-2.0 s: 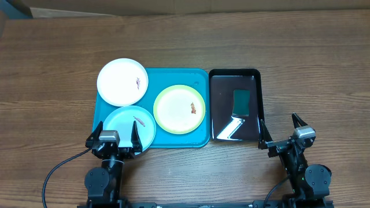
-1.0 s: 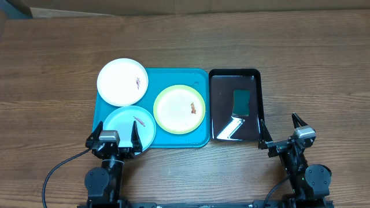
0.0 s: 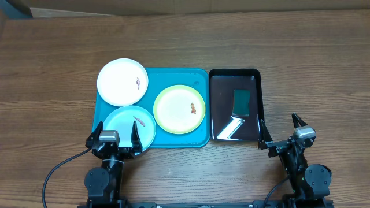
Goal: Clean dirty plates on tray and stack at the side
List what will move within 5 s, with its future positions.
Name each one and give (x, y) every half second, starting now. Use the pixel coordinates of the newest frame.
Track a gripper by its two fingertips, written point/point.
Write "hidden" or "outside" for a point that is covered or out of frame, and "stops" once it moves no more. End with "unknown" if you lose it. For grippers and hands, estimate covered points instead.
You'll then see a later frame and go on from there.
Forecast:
robot's left gripper: (103, 122)/(134, 122) (103, 122)/(134, 122) (103, 122)/(134, 122) (103, 122)/(134, 122) (103, 122)/(134, 122) (103, 122)/(134, 122) (103, 122)/(134, 122) (104, 122)/(135, 122) (107, 119)/(139, 124) (117, 82)/(147, 84) (132, 105)/(147, 102)
robot's right gripper: (262, 121)/(292, 114) (262, 121)/(292, 114) (262, 121)/(292, 114) (262, 121)/(292, 114) (262, 121)/(292, 114) (262, 121)/(292, 114) (262, 121)/(292, 114) (262, 121)/(292, 114) (259, 123)/(289, 114) (263, 112)/(292, 105) (254, 81)/(277, 81)

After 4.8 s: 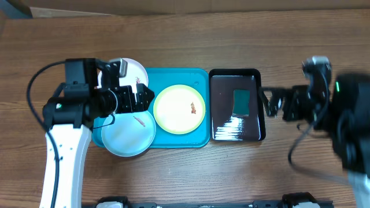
yellow plate: (179, 109) (179, 109) (179, 109) (179, 109) (183, 102) stops
green sponge: (241, 103) (241, 103) (241, 103) (241, 103) (241, 103) (241, 103) (241, 103) (241, 102) (241, 97) (244, 97) (244, 96)
robot's left gripper: (126, 100)/(153, 96) (135, 107)/(149, 104) (148, 105)/(158, 104) (153, 108)/(158, 108) (157, 101)/(157, 101) (157, 101)/(157, 101) (157, 102)/(157, 102) (156, 102)/(158, 102) (154, 102)/(159, 102) (154, 103)/(160, 102) (155, 104)/(155, 104)
robot's right gripper: (260, 89)/(290, 87) (249, 86)/(270, 90) (234, 93)/(257, 95) (233, 92)/(255, 94) (233, 94)/(255, 96) (231, 102)/(252, 104) (234, 103)/(248, 105) (240, 104)/(243, 104) (240, 89)/(240, 89) (242, 95)/(242, 95) (245, 94)/(245, 94)

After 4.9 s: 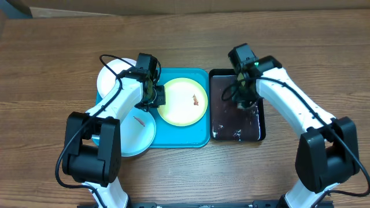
green sponge: (246, 97) (238, 90) (231, 82) (208, 79) (188, 87) hidden hidden (199, 84) (224, 88) (247, 95) (245, 99)
robot's right gripper: (245, 96)/(245, 96) (243, 94)/(243, 94) (238, 93)/(238, 93) (206, 79)/(206, 79) (192, 90)/(192, 90) (193, 94)/(193, 94) (188, 99)/(188, 99) (178, 104)/(178, 104) (242, 80)/(242, 80) (247, 96)/(247, 96) (241, 98)/(250, 98)

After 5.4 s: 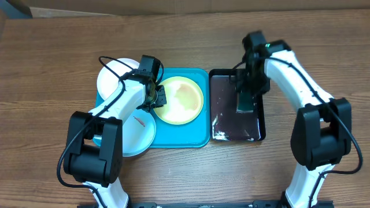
yellow plate: (178, 101) (180, 100) (177, 86) (177, 73) (193, 69) (212, 74) (218, 73) (225, 75) (196, 63) (100, 63) (56, 87)
robot's left gripper: (151, 103)/(158, 102) (155, 102)/(155, 102) (153, 84)/(153, 84) (152, 70)/(152, 70) (169, 62)/(169, 62) (191, 66)/(191, 66) (206, 65)/(206, 65) (212, 66)/(212, 66) (180, 64)/(181, 64) (65, 65)/(65, 65) (38, 116)/(38, 116)
robot's right gripper: (238, 92)/(251, 93) (257, 68)/(284, 75) (287, 67)/(312, 79) stops

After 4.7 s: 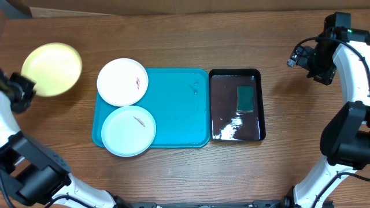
yellow plate: (51, 69) (59, 99) (67, 96) stops
white plate: (123, 82) (123, 82) (123, 82) (123, 82) (123, 82) (123, 82) (123, 82) (127, 82) (141, 83) (165, 92) (182, 98)
robot's left gripper: (36, 89)/(36, 89) (44, 118)/(44, 118) (52, 117)/(59, 105) (74, 78)/(82, 72) (88, 76)/(98, 72) (92, 85)/(101, 82) (97, 88)/(104, 85) (100, 89)/(103, 88) (119, 89)/(119, 89) (150, 94)/(150, 94) (152, 97)/(158, 96)

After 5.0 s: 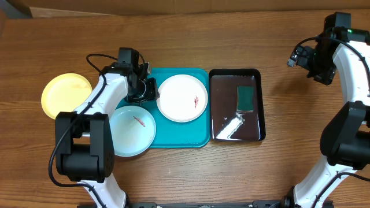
robot's right gripper: (289, 66)/(314, 78) (288, 66)/(314, 78) (288, 66)/(314, 78) (277, 69)/(299, 82) (239, 88)/(262, 90) (235, 95)/(258, 95) (236, 104)/(254, 104) (235, 102)/(251, 103) (234, 106)/(245, 106) (233, 105)/(244, 105) (239, 102)/(239, 102)

